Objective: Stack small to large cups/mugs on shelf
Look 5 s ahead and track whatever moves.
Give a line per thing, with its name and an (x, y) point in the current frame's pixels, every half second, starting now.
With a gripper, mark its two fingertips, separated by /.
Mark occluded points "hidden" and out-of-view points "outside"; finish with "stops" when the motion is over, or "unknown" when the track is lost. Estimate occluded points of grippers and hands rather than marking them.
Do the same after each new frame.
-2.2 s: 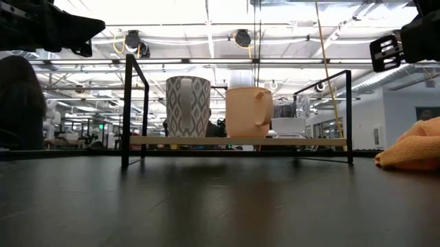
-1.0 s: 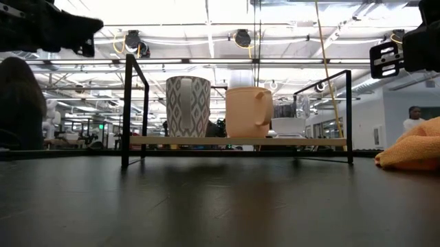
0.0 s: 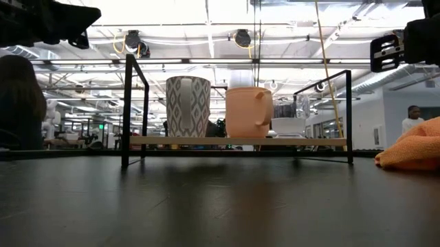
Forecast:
left gripper: (100, 10)/(100, 15) (95, 24)/(95, 29) (92, 35)/(92, 40) (89, 32)/(89, 38) (89, 31)/(89, 36) (85, 27)/(85, 33) stops

